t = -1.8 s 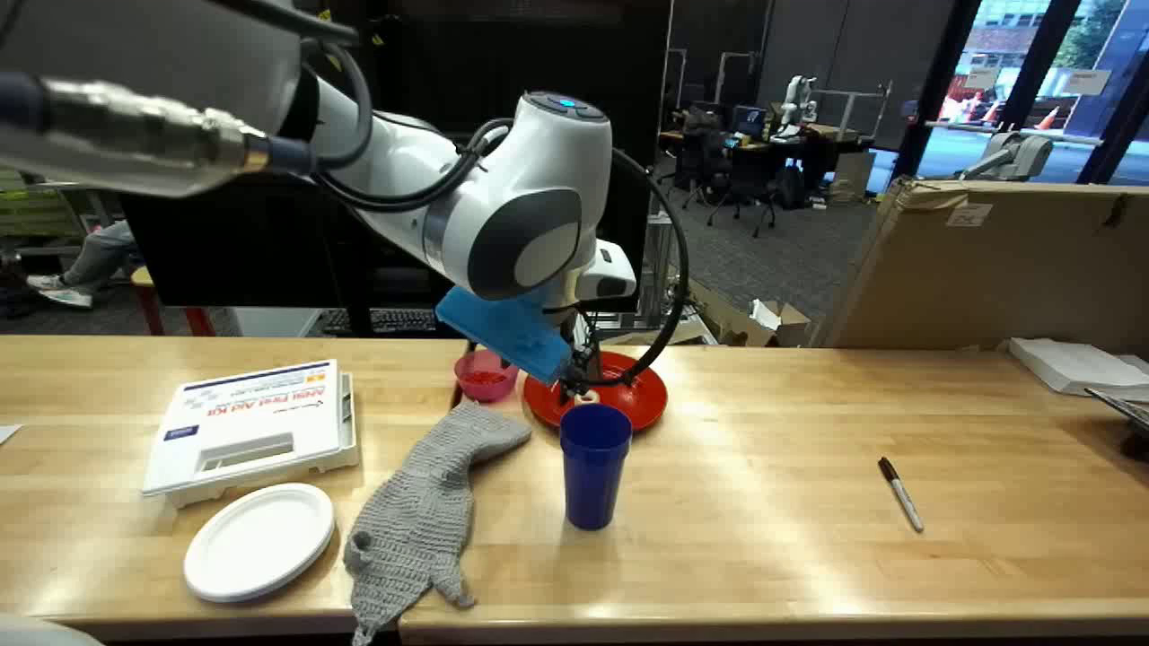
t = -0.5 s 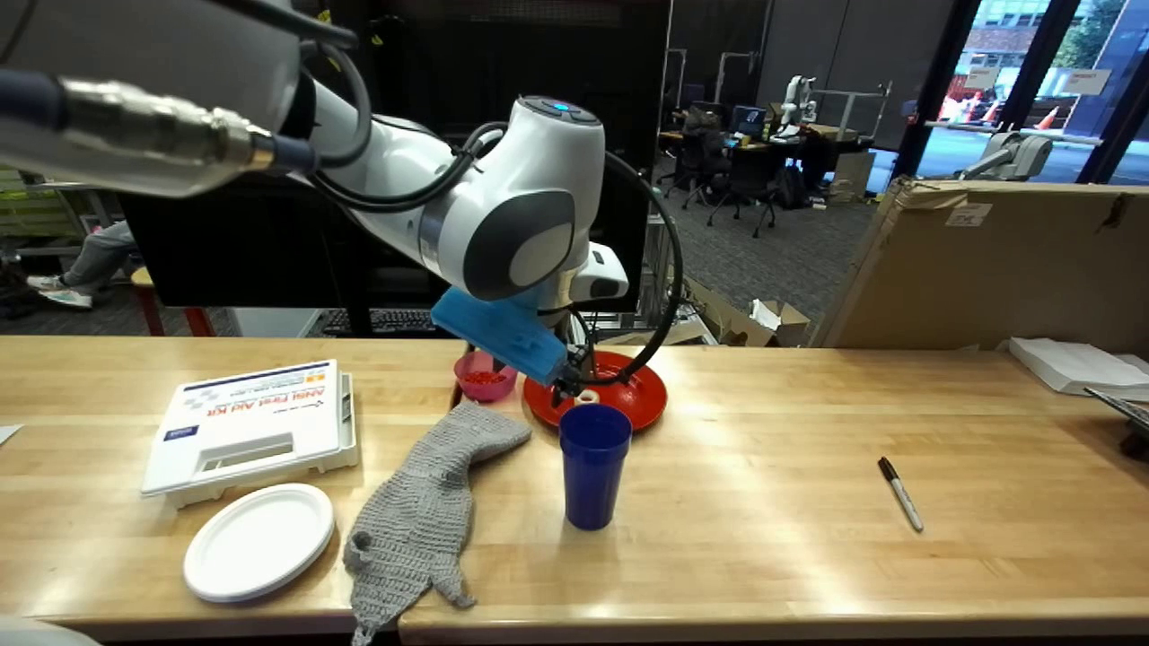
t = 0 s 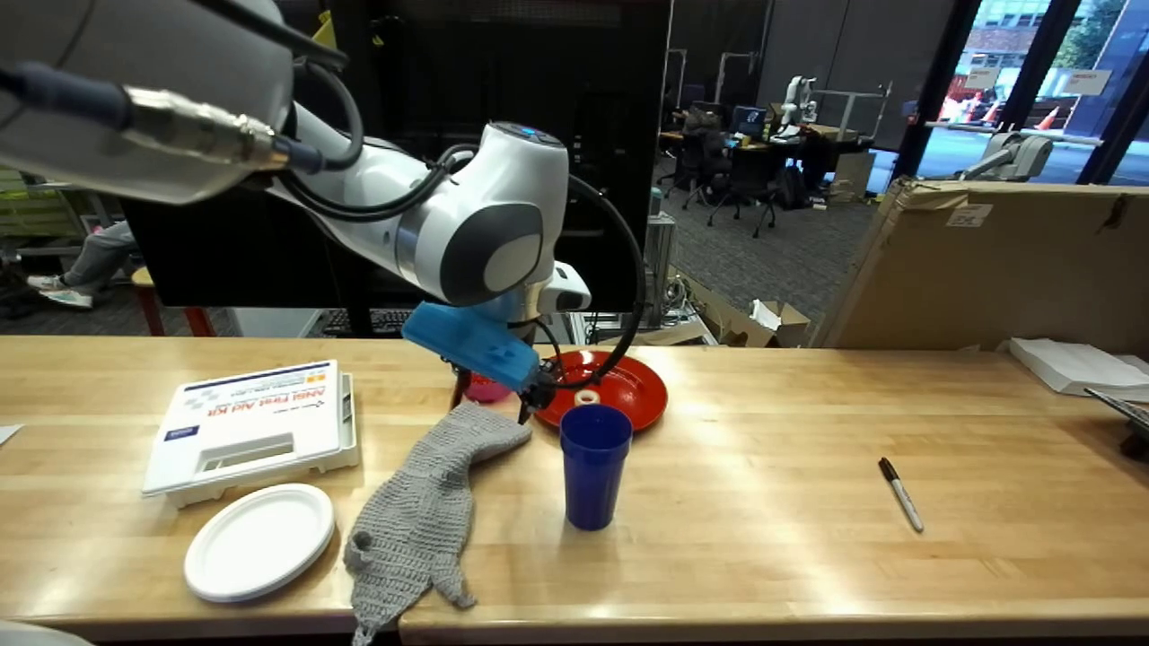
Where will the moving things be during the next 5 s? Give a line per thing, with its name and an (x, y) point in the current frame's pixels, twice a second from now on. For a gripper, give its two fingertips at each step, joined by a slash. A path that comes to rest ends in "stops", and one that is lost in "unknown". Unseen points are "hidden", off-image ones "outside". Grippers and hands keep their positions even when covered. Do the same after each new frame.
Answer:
gripper: (521, 420)/(466, 393) (496, 437)/(438, 411) (462, 455)/(399, 430) (445, 477)/(383, 448) (426, 491)/(366, 456) (409, 511)/(351, 471) (423, 504)/(365, 470) (474, 465)/(419, 441) (505, 432)/(454, 412) (533, 399)/(485, 382) (559, 383)/(512, 367)

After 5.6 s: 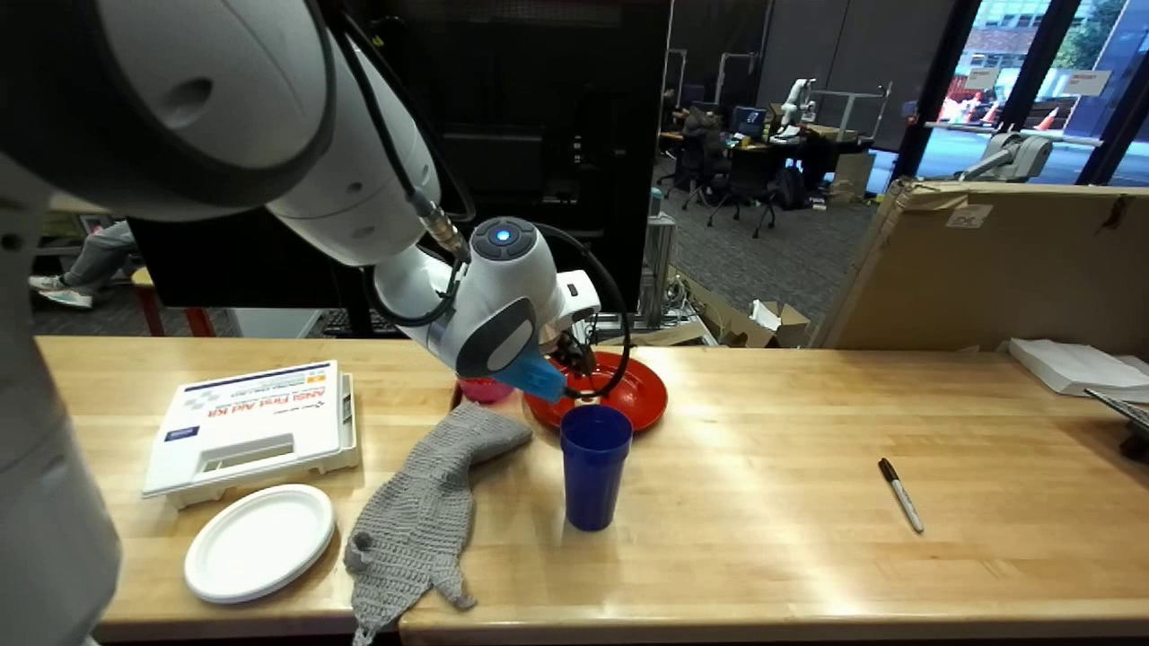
gripper: (577, 374)/(533, 357) (581, 373)/(537, 355) (588, 390)/(547, 370) (597, 388)/(556, 369) (609, 393)/(568, 374) (610, 400)/(570, 381) (613, 409)/(580, 395) (609, 403)/(587, 394) (608, 402)/(586, 394) (602, 398)/(579, 393) (599, 397)/(577, 392)

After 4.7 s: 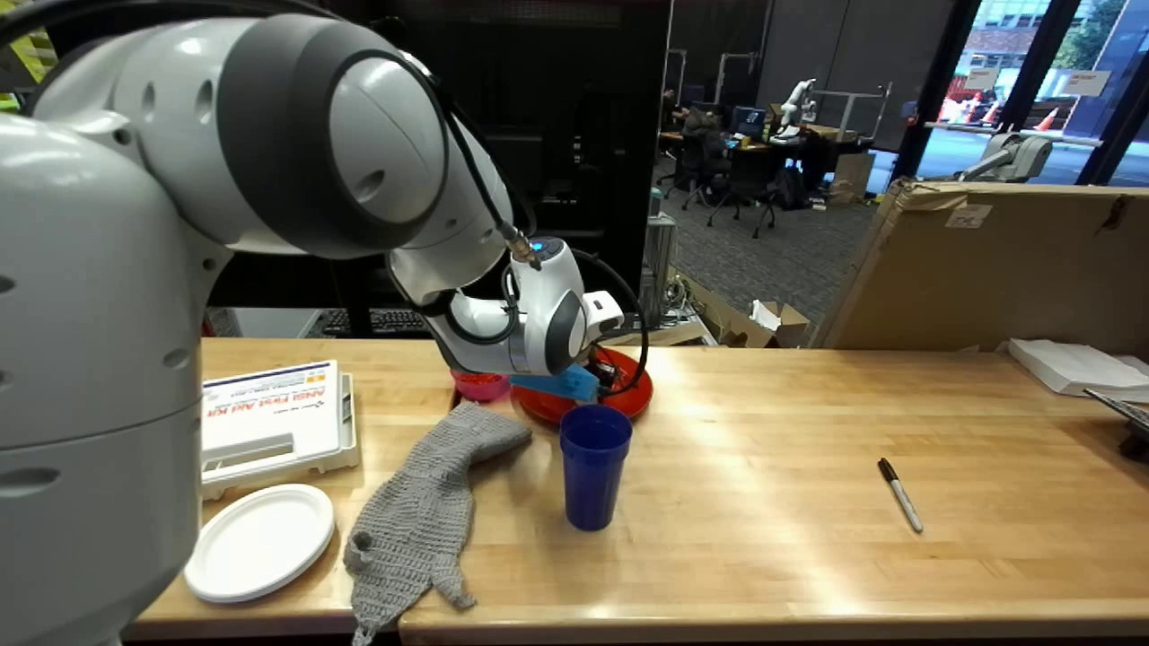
yellowish tape roll: hidden hidden hidden (519, 382) (451, 417) (406, 446) (363, 461) (324, 469) (280, 483) (264, 498) (252, 514)
gripper: (600, 398)/(578, 392) (599, 397)/(576, 392) (585, 375)/(562, 369) (530, 383)/(505, 376) (470, 421)/(443, 415) (430, 449)/(400, 442) (377, 472)/(343, 466) (366, 464)/(331, 457) (310, 485)/(272, 476) (264, 520)/(225, 506) (262, 529)/(223, 515)

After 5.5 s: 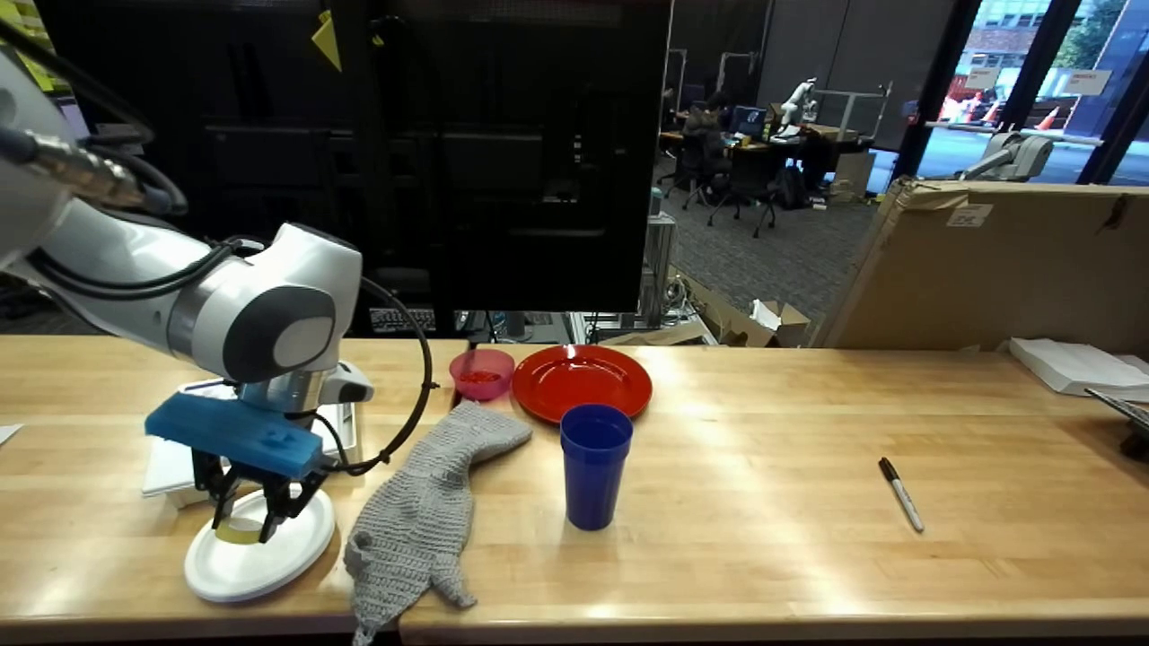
gripper: (265, 539)/(225, 527) (264, 550)/(223, 542) (276, 531)/(235, 526) (285, 522)/(223, 518) (294, 517)/(212, 517) (306, 513)/(223, 523) (338, 495)/(260, 519) (376, 469)/(305, 493) (389, 477)/(318, 489) stops

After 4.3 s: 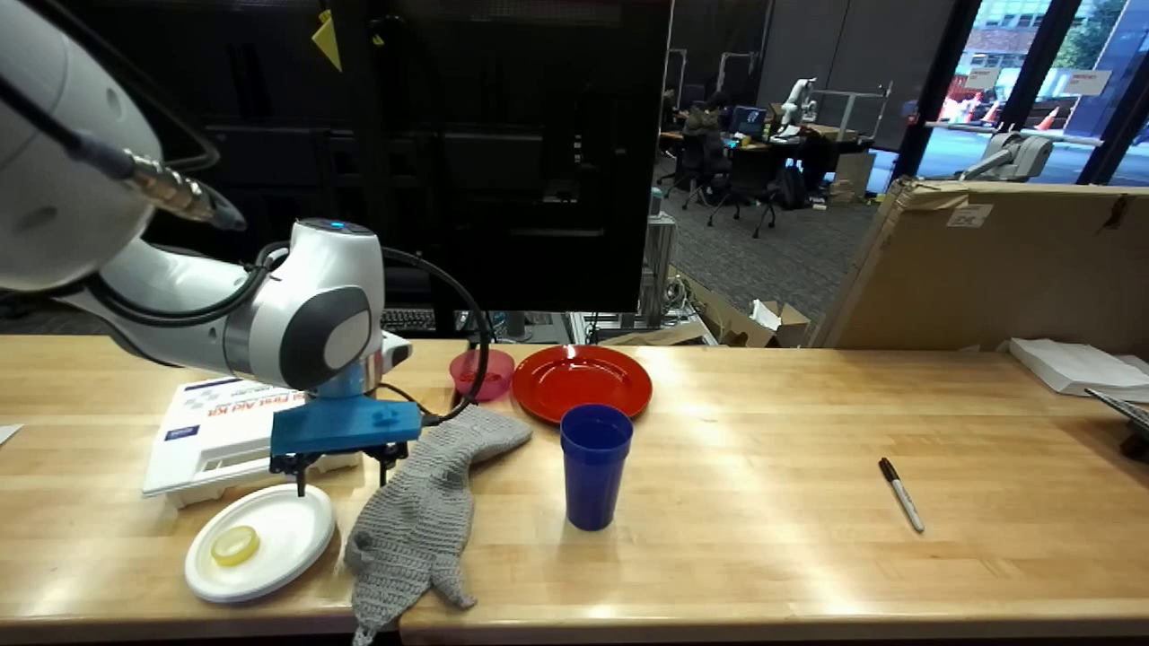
yellowish tape roll: (235, 545) (235, 545) (235, 545) (235, 545) (235, 545) (235, 545) (235, 545) (229, 536) (222, 533) (210, 537) (190, 544)
stack of white paper plates: (260, 542) (260, 542) (260, 542) (260, 542) (260, 542) (260, 542) (260, 542) (253, 536) (245, 535) (232, 541) (214, 548)
gripper: (380, 483)/(307, 493) (383, 478)/(311, 489) (371, 477)/(299, 487) (351, 483)/(277, 494) (352, 490)/(278, 504) (351, 499)/(278, 512) (340, 510)/(294, 518) (327, 512)/(307, 515) (321, 512)/(302, 514) (309, 517)/(292, 518) (288, 515)/(272, 516)

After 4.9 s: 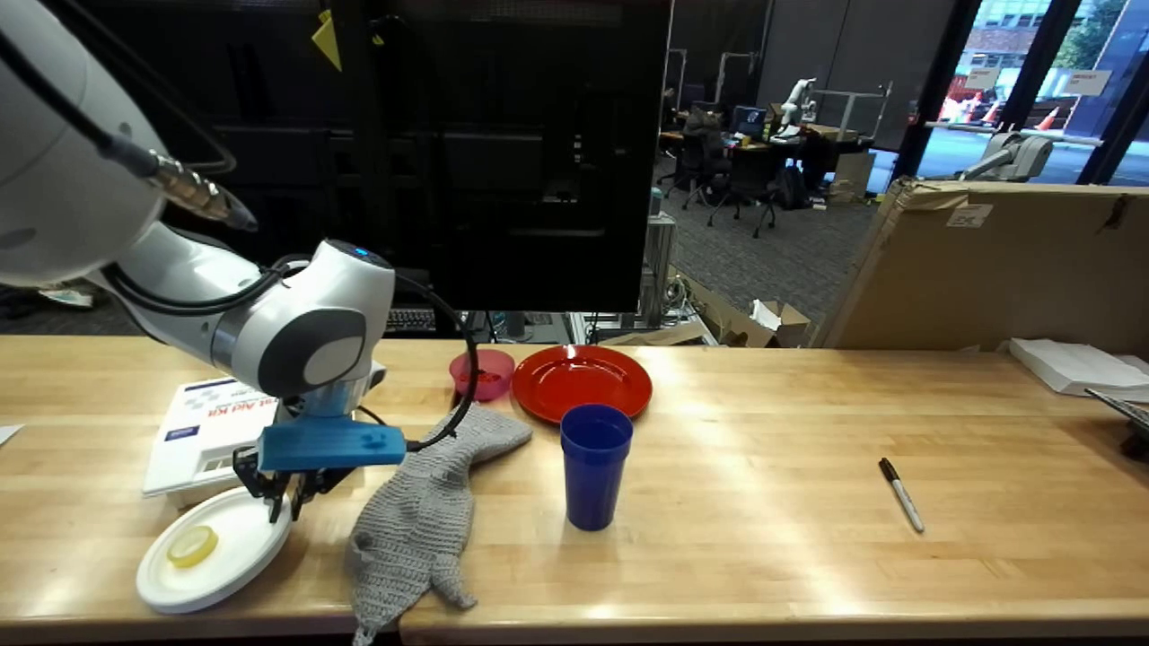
yellowish tape roll: (192, 545) (186, 541) (182, 538) (174, 542) (151, 545) (174, 535) (206, 534) (217, 537) (217, 541) stops
stack of white paper plates: (215, 549) (209, 546) (206, 544) (199, 548) (178, 553) (200, 544) (231, 539) (242, 540) stops
gripper: (291, 517)/(276, 519) (281, 509)/(266, 511) (285, 505)/(270, 506) (279, 513)/(264, 514) (261, 514)/(246, 514) (273, 507)/(259, 507) (306, 502)/(292, 503) (322, 507)/(294, 511) (343, 505)/(279, 511) (344, 509)/(271, 518) (317, 519)/(249, 528)

